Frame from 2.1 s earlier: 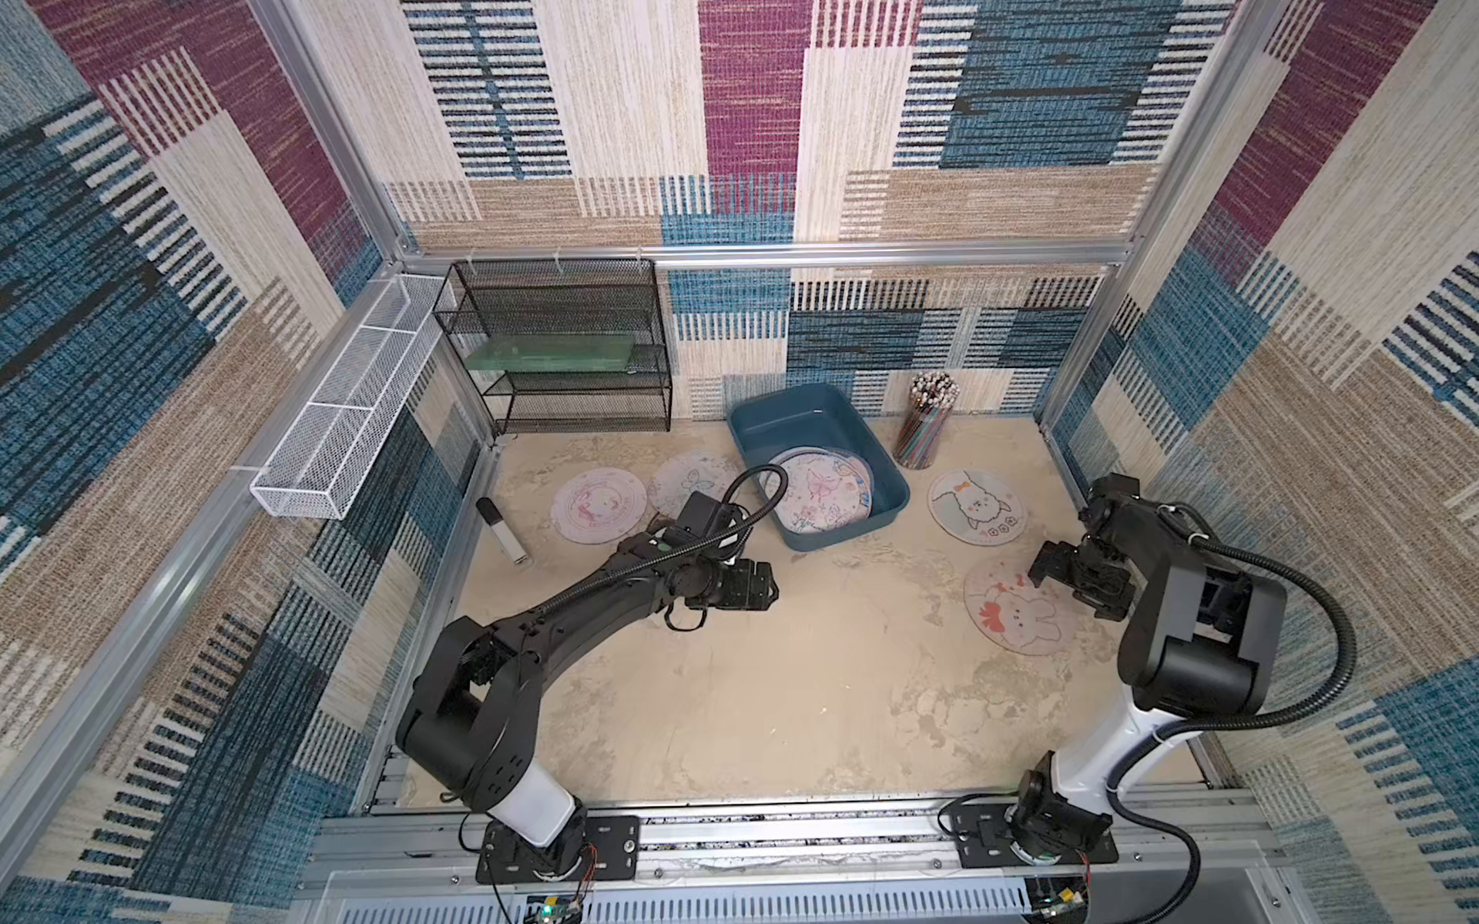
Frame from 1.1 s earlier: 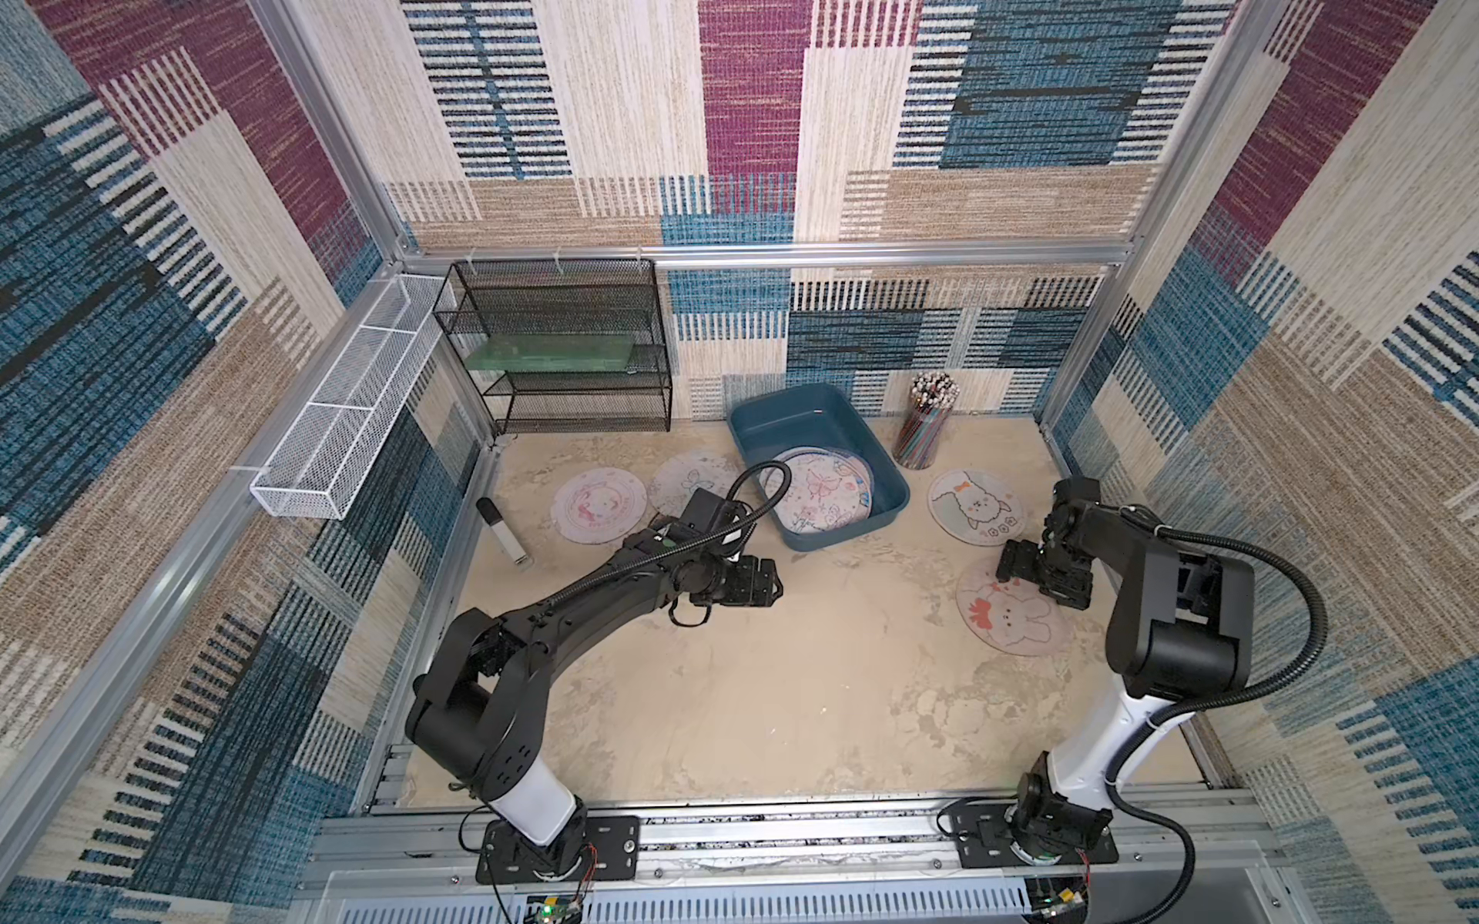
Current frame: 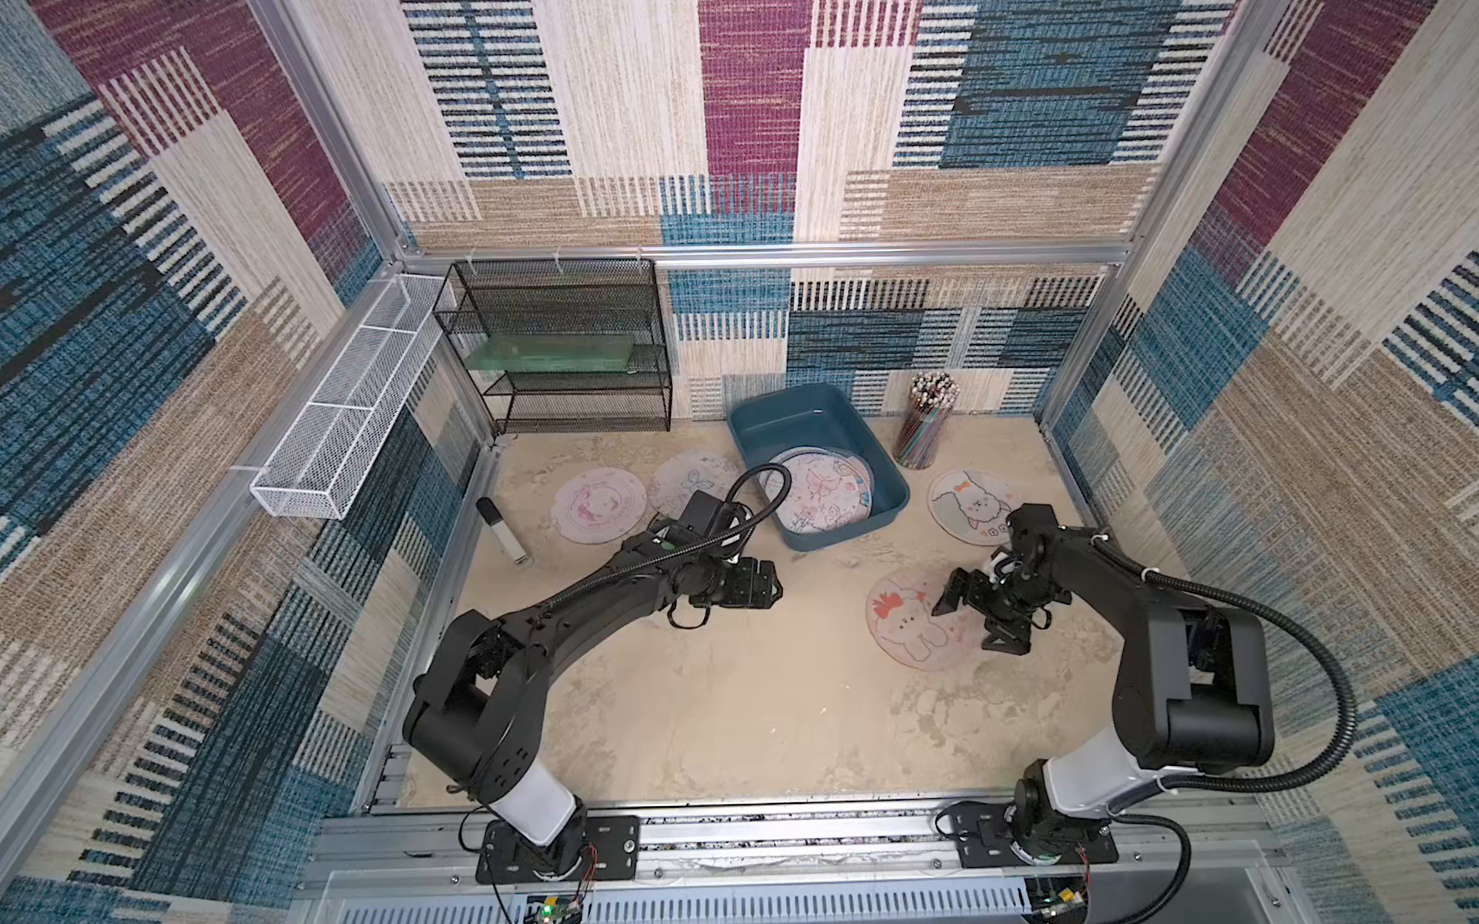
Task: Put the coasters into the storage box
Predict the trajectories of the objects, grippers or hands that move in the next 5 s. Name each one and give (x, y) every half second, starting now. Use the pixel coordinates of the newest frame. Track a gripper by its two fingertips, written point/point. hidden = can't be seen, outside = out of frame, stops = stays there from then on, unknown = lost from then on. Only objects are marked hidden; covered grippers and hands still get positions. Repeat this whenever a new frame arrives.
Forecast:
pink bunny coaster: (922, 619) (922, 619) (899, 624) (855, 633) (855, 633) (855, 633) (854, 620) (849, 553) (844, 487) (818, 466) (807, 481)
robot's left gripper: (736, 593)/(781, 593) (768, 601)/(813, 600) (781, 611)/(826, 608) (782, 626)/(823, 624) (802, 628)/(828, 627) (801, 630)/(825, 630) (799, 632)/(823, 632) (776, 634)/(815, 633) (751, 636)/(792, 633) (736, 639)/(779, 635) (727, 643)/(771, 638)
robot's right gripper: (935, 613)/(982, 645) (944, 590)/(996, 607) (900, 608)/(951, 614) (875, 607)/(921, 622) (877, 625)/(913, 637) (877, 628)/(907, 638) (884, 631)/(896, 634) (889, 586)/(896, 588) (869, 484)/(875, 486) (811, 443)/(816, 446) (831, 475)/(837, 477)

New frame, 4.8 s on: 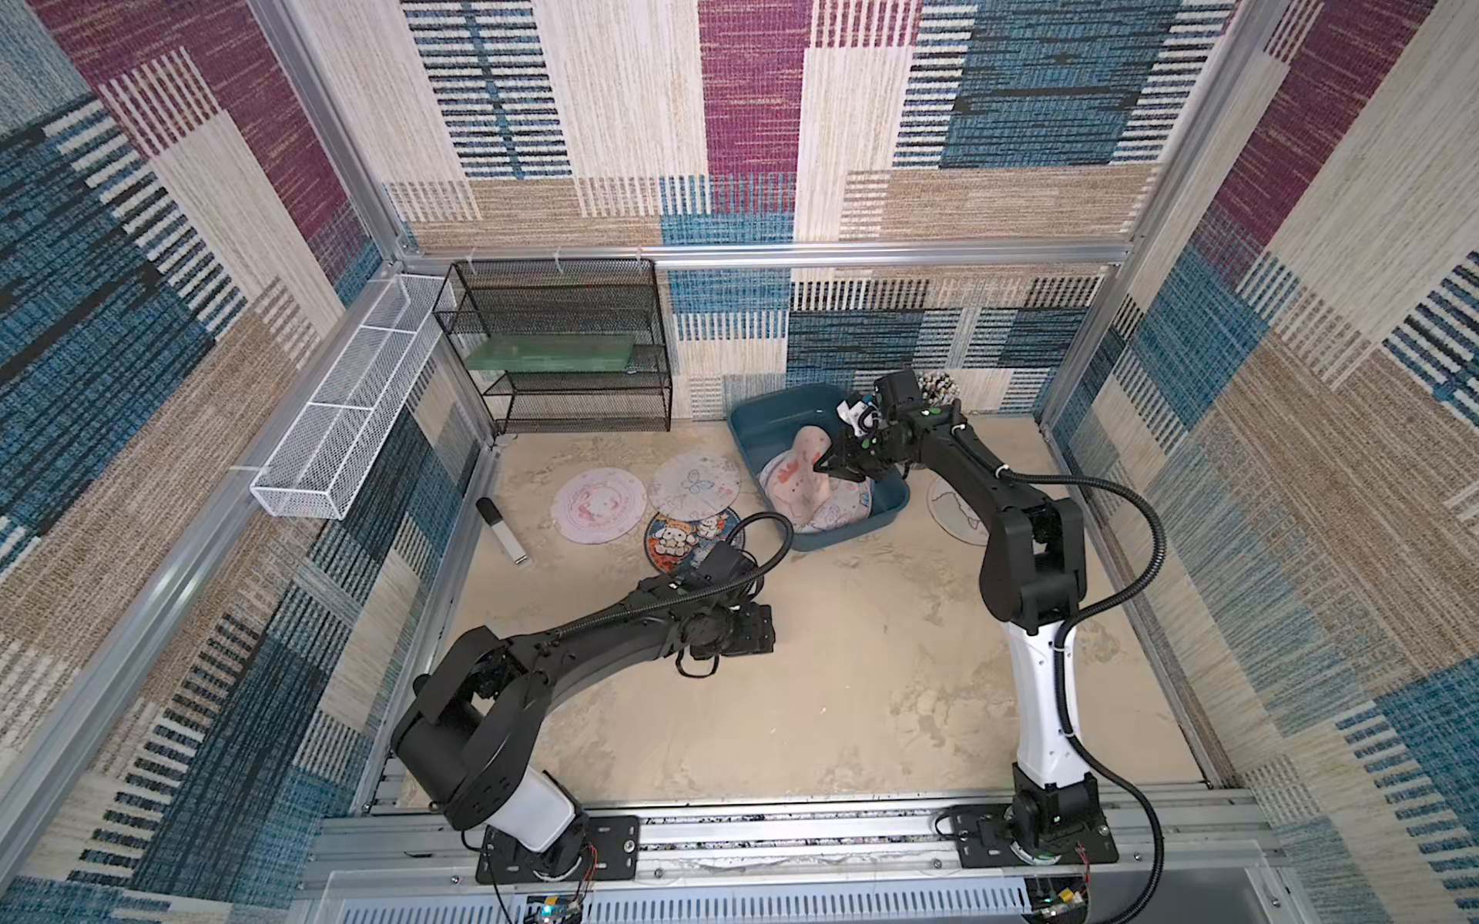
pale green animal coaster: (980, 508) (980, 508) (980, 508) (980, 508) (980, 508) (980, 508) (980, 508) (980, 508) (979, 509) (956, 521) (939, 532)
robot's right gripper: (816, 465)/(822, 468) (835, 478)/(853, 486) (857, 460)/(890, 471) (963, 467)/(1011, 486) (962, 469)/(1011, 484) (963, 447)/(1010, 464) (967, 446)/(1006, 472) (989, 459)/(1030, 484) (971, 473)/(1016, 491) (950, 495)/(995, 509) (951, 527)/(997, 547)

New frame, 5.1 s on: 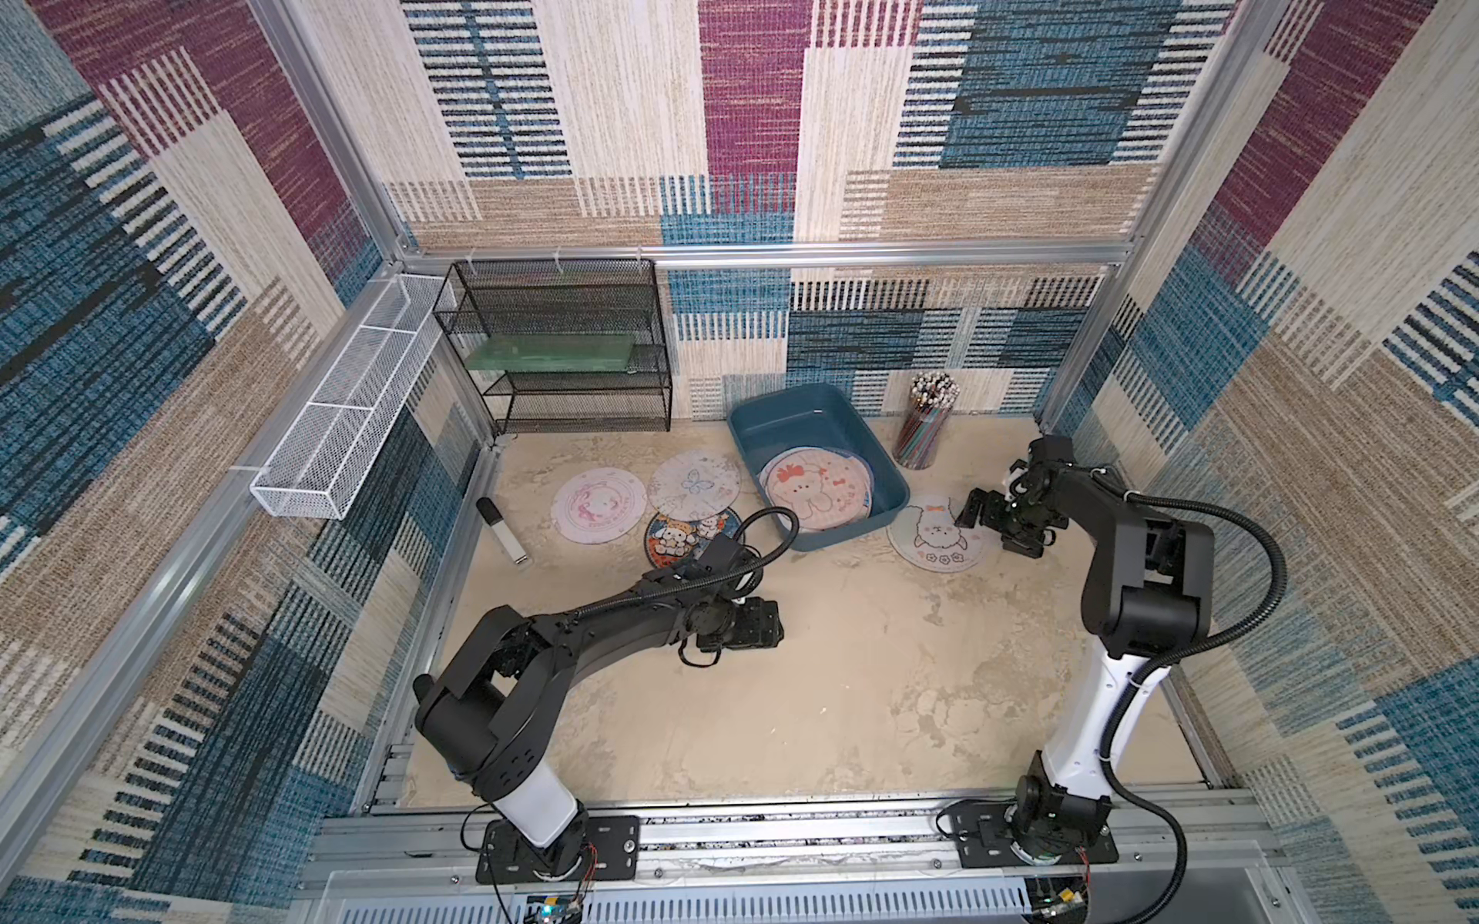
pale green animal coaster: (936, 534) (936, 534) (936, 534) (936, 534) (933, 529) (935, 527) (943, 534) (943, 534) (943, 534) (928, 551) (893, 576)
robot's right gripper: (958, 530)/(1004, 553) (960, 537)/(999, 555) (968, 531)/(1001, 552) (961, 529)/(989, 552) (952, 532)/(974, 551) (937, 527)/(964, 549) (964, 532)/(1001, 551) (958, 499)/(993, 519) (945, 479)/(979, 497) (930, 521)/(965, 532) (906, 584)/(944, 595)

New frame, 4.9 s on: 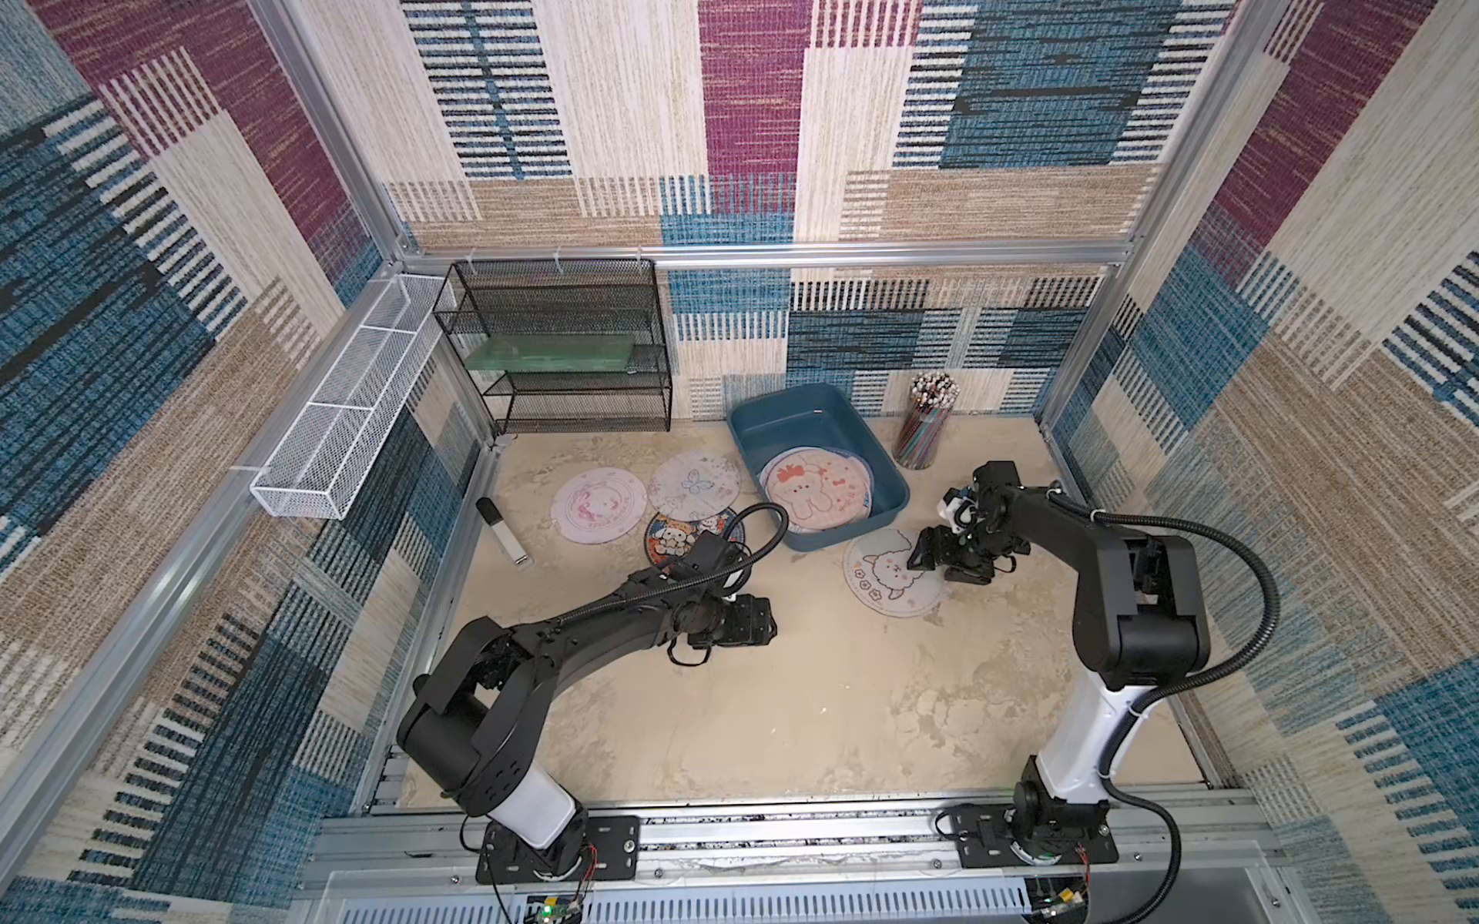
pale green animal coaster: (894, 575) (888, 580) (886, 580) (885, 580) (885, 580) (884, 576) (870, 547) (838, 483) (811, 452) (808, 483) (810, 484)
robot's left gripper: (731, 634)/(774, 631) (747, 620)/(789, 617) (790, 608)/(832, 606) (812, 595)/(848, 593) (820, 589)/(852, 587) (821, 591)/(852, 589) (788, 607)/(823, 605) (727, 625)/(764, 618) (708, 636)/(746, 629) stops
robot's right gripper: (909, 571)/(945, 582) (930, 544)/(966, 558) (913, 570)/(944, 582) (900, 573)/(928, 584) (903, 577)/(921, 584) (911, 578)/(916, 581) (899, 547)/(904, 549) (850, 470)/(854, 472) (813, 423)/(816, 425) (837, 478)/(843, 483) (834, 464)/(864, 485)

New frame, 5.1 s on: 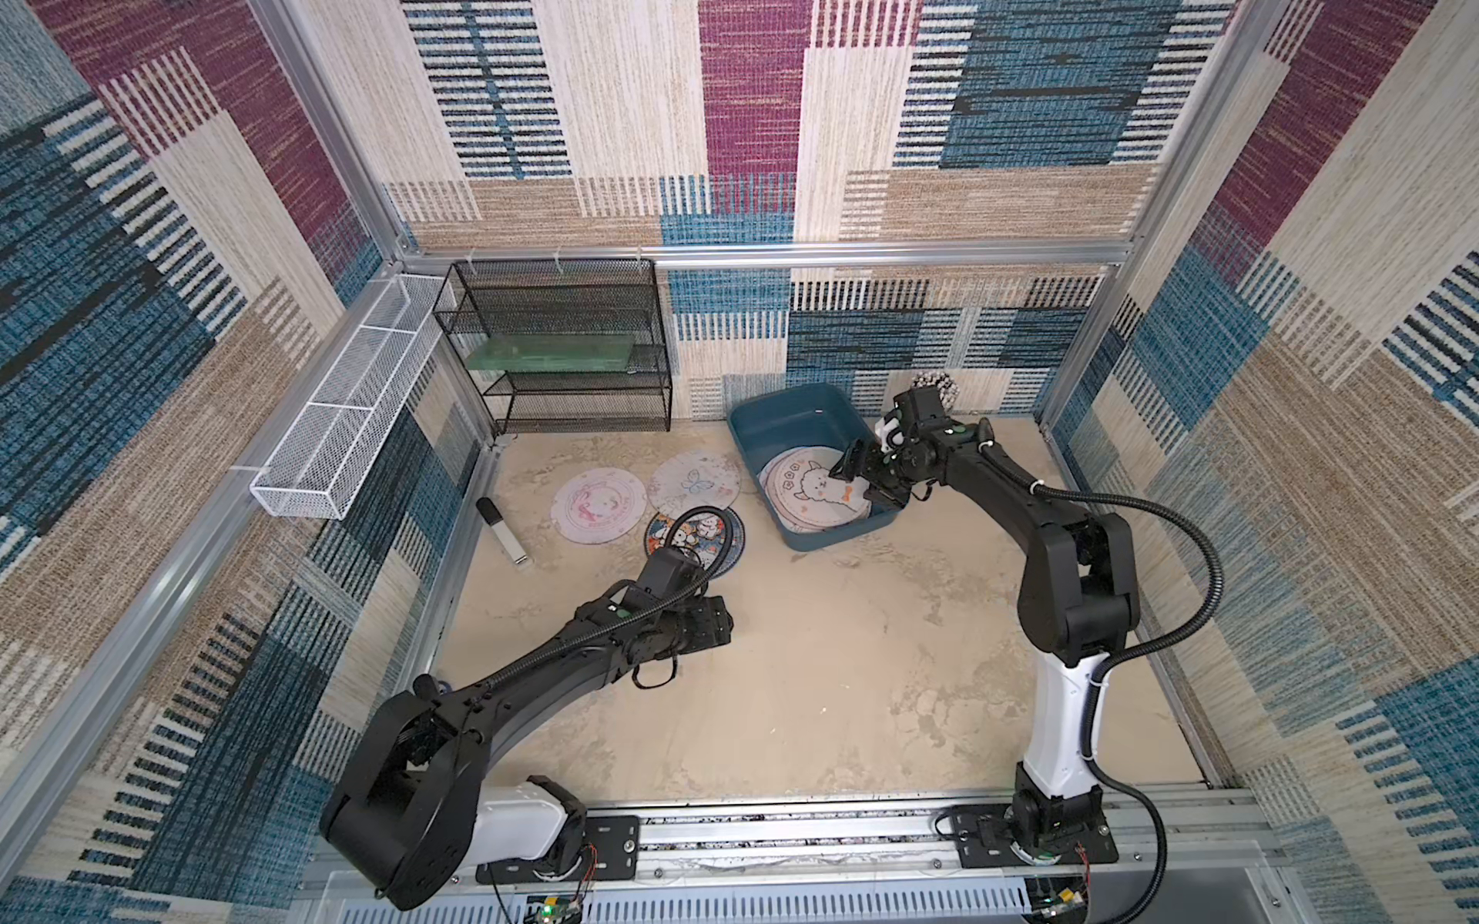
robot's left gripper: (689, 632)/(730, 622) (659, 615)/(698, 599) (628, 615)/(667, 594) (625, 606)/(663, 584) (617, 596)/(654, 574) (610, 585)/(647, 563) (619, 555)/(652, 540) (663, 562)/(694, 555) (659, 571)/(692, 560) (655, 554)/(687, 544) (657, 558)/(687, 549)
robot's right gripper: (831, 473)/(864, 493) (769, 485)/(806, 495) (714, 510)/(754, 512) (714, 521)/(755, 519) (688, 541)/(728, 538) (693, 542)/(733, 541) (705, 546)/(748, 546) (726, 535)/(768, 537) (734, 544)/(771, 543) (725, 542)/(759, 542) (709, 539)/(740, 540)

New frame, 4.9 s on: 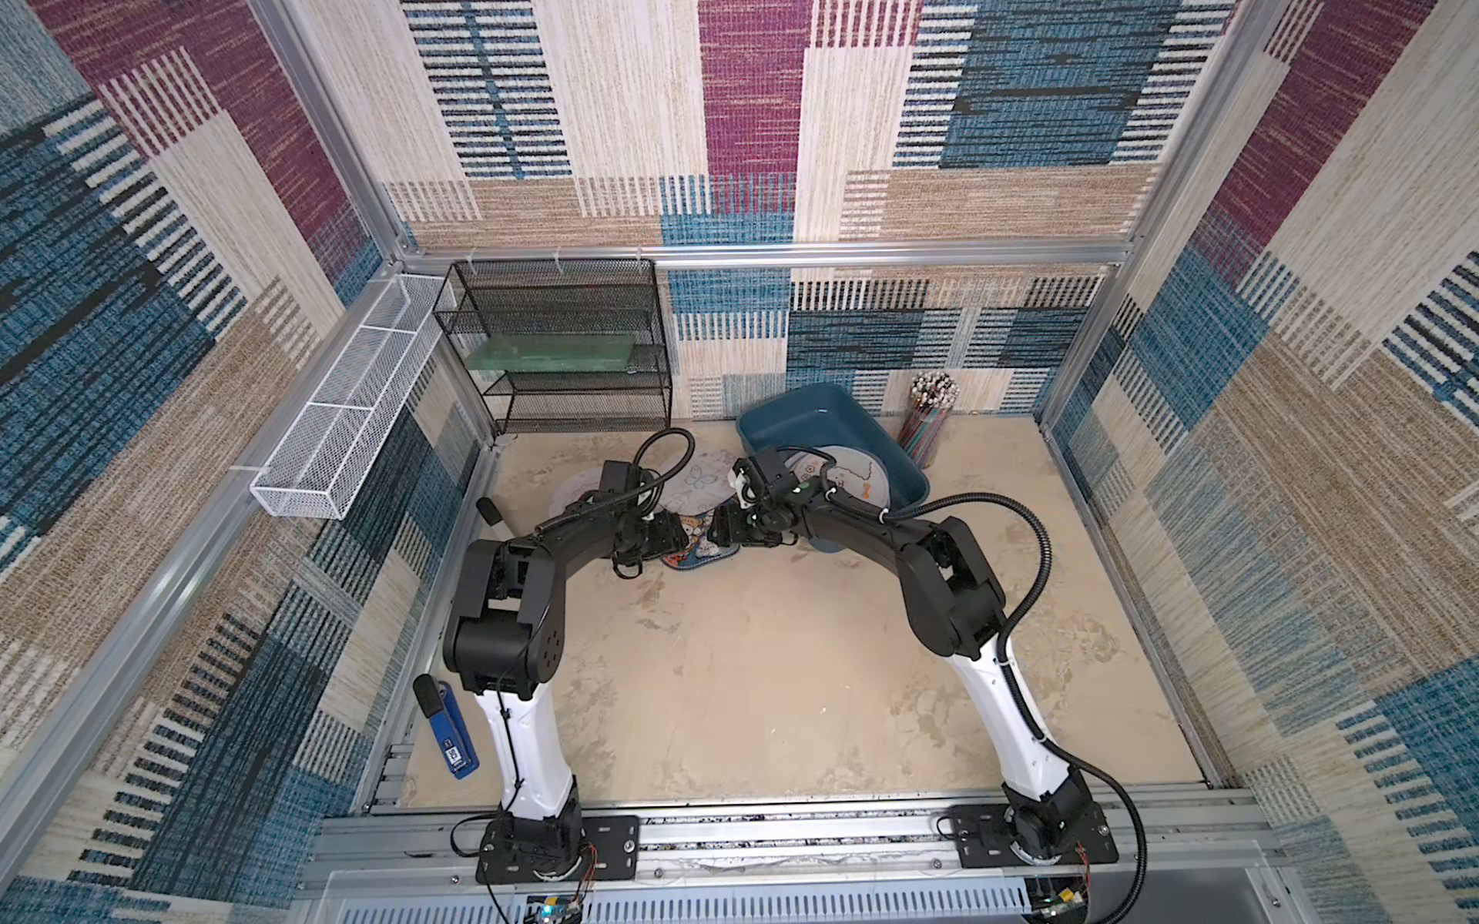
blue and orange cartoon coaster: (698, 534) (705, 520) (720, 491) (780, 463) (820, 460) (828, 477) stops
light pink patterned coaster: (599, 504) (599, 504) (599, 504) (599, 504) (599, 504) (599, 504) (599, 504) (599, 504) (599, 504) (620, 519) (640, 533)
robot's left gripper: (656, 558)/(687, 549) (657, 557)/(688, 547) (644, 577)/(680, 563) (639, 582)/(676, 566) (637, 586)/(674, 570) (627, 566)/(667, 551) (569, 524)/(610, 506) (534, 499)/(572, 481) (552, 495)/(586, 481) (592, 515)/(626, 507) (612, 578)/(647, 569)
robot's right gripper: (710, 539)/(742, 540) (722, 543)/(733, 544) (726, 505)/(734, 506) (796, 434)/(804, 436) (836, 474)/(845, 477) (842, 473)/(878, 486) (829, 471)/(880, 483) (813, 485)/(862, 497) (816, 471)/(864, 483) stops

